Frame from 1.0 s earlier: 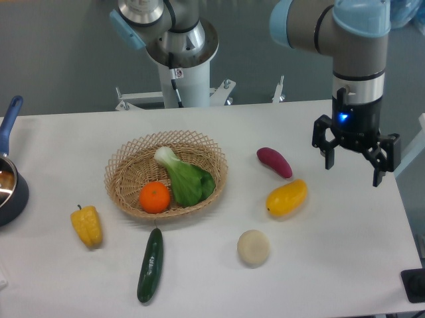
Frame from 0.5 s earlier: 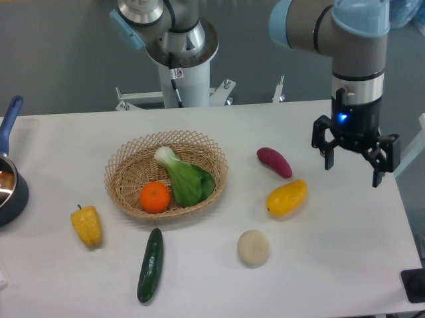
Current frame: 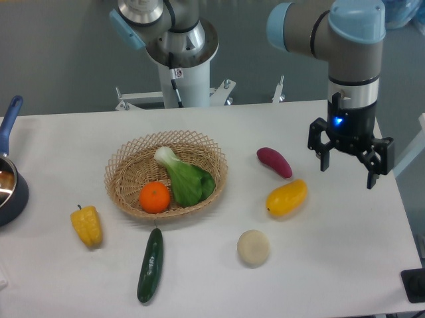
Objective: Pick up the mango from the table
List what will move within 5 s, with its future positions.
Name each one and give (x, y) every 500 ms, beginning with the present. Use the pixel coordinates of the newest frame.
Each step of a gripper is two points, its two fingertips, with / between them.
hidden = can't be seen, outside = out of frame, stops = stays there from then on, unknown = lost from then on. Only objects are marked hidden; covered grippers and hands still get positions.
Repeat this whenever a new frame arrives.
yellow mango: (287, 198) (287, 198) (287, 198) (287, 198) (287, 198) (287, 198) (287, 198) (284, 203) (279, 212) (274, 221) (268, 220)
gripper: (371, 185)/(328, 169) (355, 188)/(313, 173) (340, 198)/(303, 182) (327, 196)/(299, 175) (317, 199)/(286, 180) (309, 204)/(280, 184) (299, 212)/(272, 191) (293, 206)/(279, 196) (297, 206)/(293, 203) (278, 227)/(272, 225) (269, 224)/(262, 221)

